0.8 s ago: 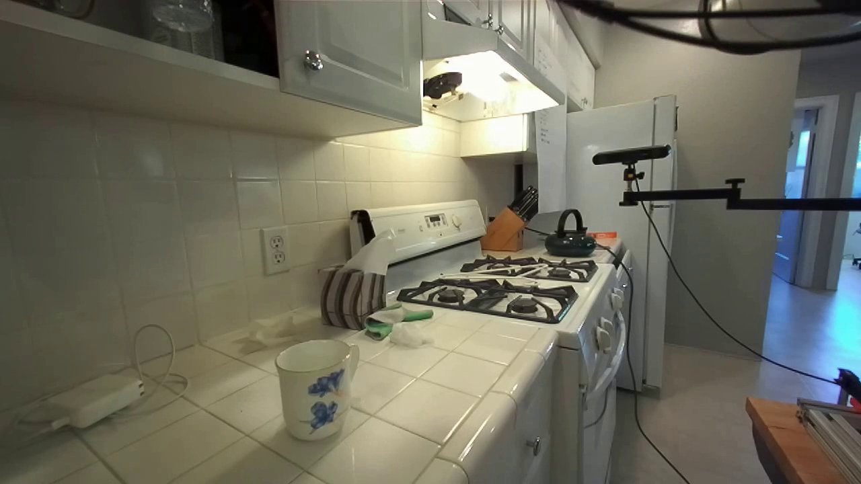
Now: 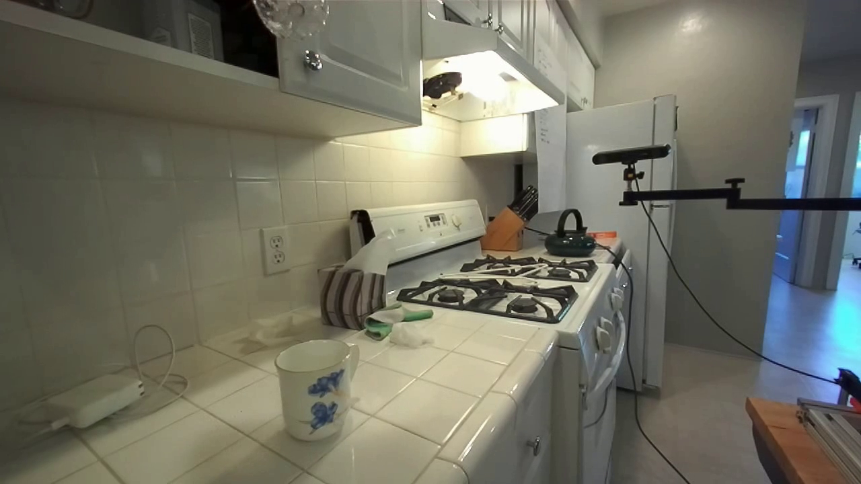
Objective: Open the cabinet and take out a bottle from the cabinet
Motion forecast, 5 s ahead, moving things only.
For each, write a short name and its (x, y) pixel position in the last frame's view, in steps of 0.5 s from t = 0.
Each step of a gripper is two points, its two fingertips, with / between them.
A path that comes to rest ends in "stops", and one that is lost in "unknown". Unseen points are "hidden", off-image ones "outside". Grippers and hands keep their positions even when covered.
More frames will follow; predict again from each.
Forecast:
clear plastic water bottle: (284, 1) (375, 130) (498, 250) (544, 245) (540, 213) (533, 218) (524, 221) (513, 222) (506, 229) (495, 236) (471, 254)
gripper: outside (333, 94)/(313, 90) (451, 218)/(438, 226) (517, 201)/(507, 211) (523, 166)/(510, 174) (529, 166)/(514, 173) (530, 167)/(514, 173) (517, 172)/(502, 178) (509, 179)/(494, 185) (502, 182)/(487, 186) (471, 210)/(457, 214)

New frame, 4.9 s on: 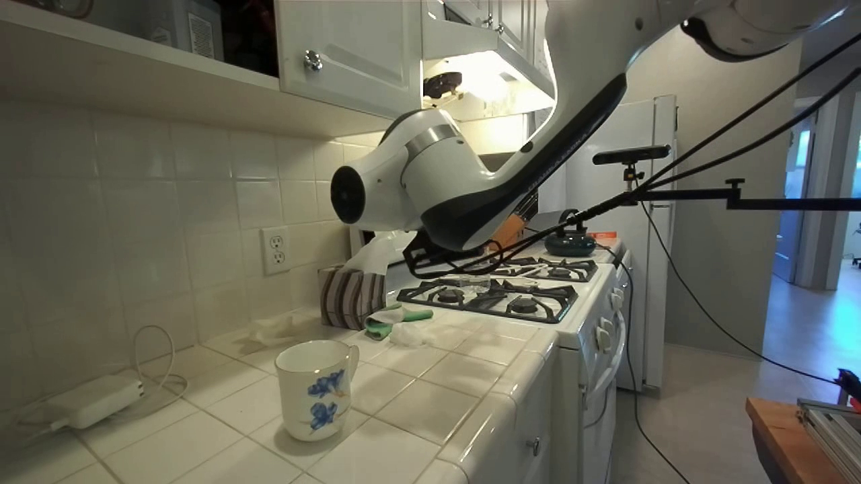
clear plastic water bottle: (474, 250) (465, 265) (456, 280) (456, 285) (454, 286) (450, 286) stops
gripper: (478, 203)/(464, 207) (460, 220)/(447, 224) (455, 231)/(442, 236) (454, 237)/(441, 241) (452, 235)/(439, 239) (448, 237)/(436, 241) (451, 238)/(429, 246) (459, 229)/(425, 239) (455, 205)/(416, 220) (495, 164)/(461, 194) (534, 138)/(506, 172)

